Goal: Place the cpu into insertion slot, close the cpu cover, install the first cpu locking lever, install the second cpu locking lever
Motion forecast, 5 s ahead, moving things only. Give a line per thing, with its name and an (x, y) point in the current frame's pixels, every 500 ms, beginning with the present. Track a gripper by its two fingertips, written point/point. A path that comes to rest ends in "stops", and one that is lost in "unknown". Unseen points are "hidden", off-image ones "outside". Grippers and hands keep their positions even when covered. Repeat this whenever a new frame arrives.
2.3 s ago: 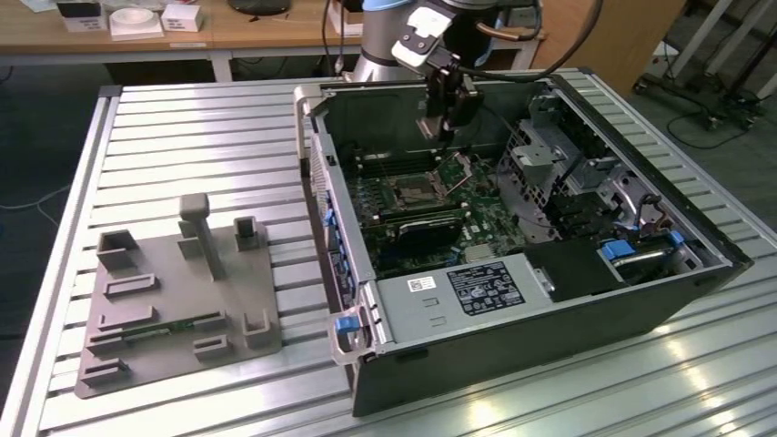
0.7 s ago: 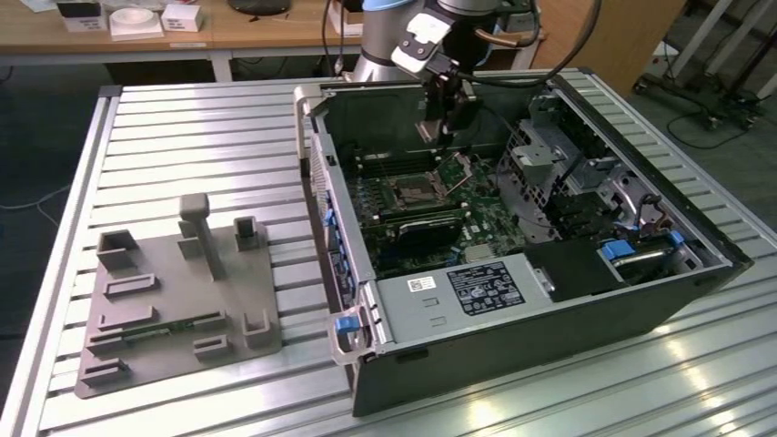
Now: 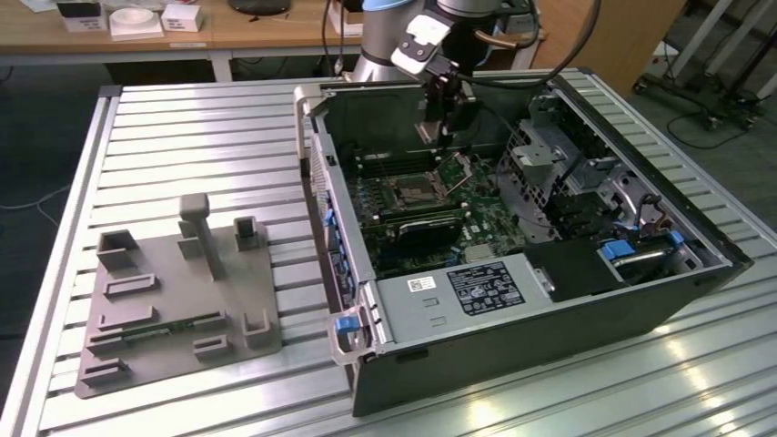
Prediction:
silver CPU chip: (431, 132) (431, 133) (431, 134) (431, 134) (431, 136) (430, 138) (430, 138) (430, 139) (429, 141) (429, 144) (428, 148)
gripper: (444, 150)/(433, 130) (444, 151)/(433, 130) (444, 151)/(433, 131) (443, 152)/(433, 131) (443, 152)/(433, 132) (443, 153)/(433, 133) (443, 155)/(432, 135) (443, 155)/(432, 135) (442, 157)/(432, 136) (441, 161)/(431, 141) (440, 165)/(430, 145)

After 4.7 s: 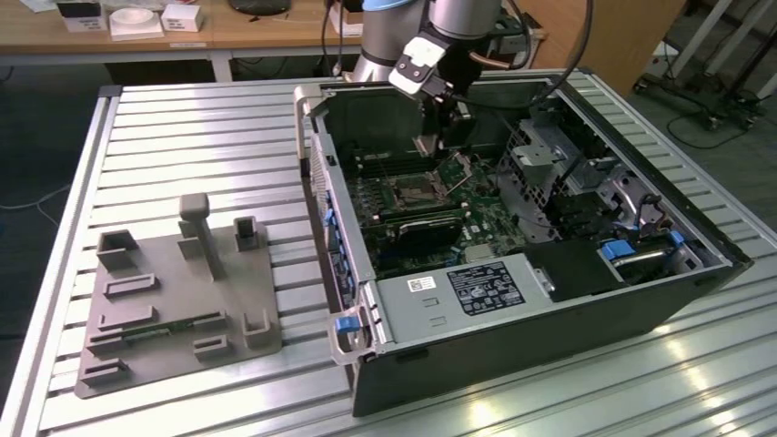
silver CPU chip: (429, 146) (428, 150) (425, 153) (424, 158) (421, 162) (419, 166) (418, 170) (416, 173) (416, 177) (415, 181) (415, 185)
gripper: (441, 163)/(430, 143) (439, 167)/(429, 147) (436, 169)/(427, 149) (435, 172)/(425, 153) (434, 176)/(423, 157) (430, 181)/(420, 161) (428, 185)/(418, 165) (427, 189)/(418, 169) (426, 193)/(418, 173) (425, 196)/(417, 177) (425, 200)/(417, 180)

